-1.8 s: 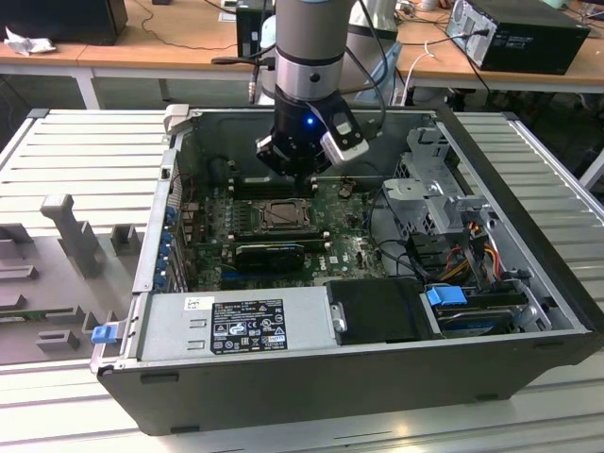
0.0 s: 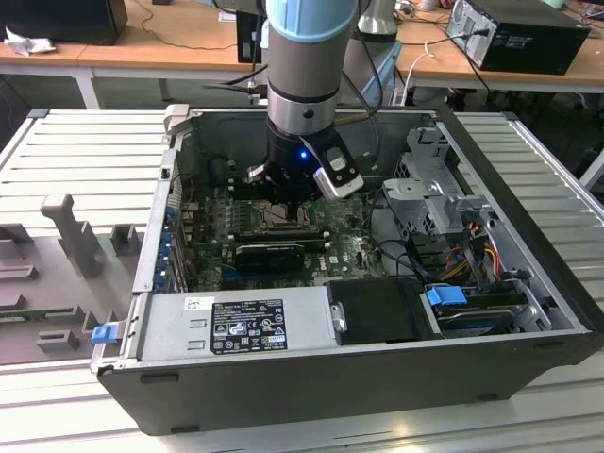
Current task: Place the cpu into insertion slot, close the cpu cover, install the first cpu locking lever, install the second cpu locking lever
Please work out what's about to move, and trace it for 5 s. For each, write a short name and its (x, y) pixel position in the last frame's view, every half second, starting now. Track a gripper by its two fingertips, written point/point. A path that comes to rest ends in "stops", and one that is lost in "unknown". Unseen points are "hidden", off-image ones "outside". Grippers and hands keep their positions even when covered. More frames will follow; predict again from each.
metal cpu locking lever: (282, 217) (282, 217) (282, 217) (282, 219) (282, 221) (282, 224) (281, 226) stops
gripper: (293, 218)/(293, 218) (291, 219)/(291, 219) (290, 220)/(290, 220) (280, 221)/(280, 221) (278, 227)/(278, 227) (272, 229)/(271, 229) (266, 230)/(265, 230) (264, 232)/(264, 232) (263, 233)/(262, 233) (261, 231)/(261, 231) (260, 228)/(260, 228)

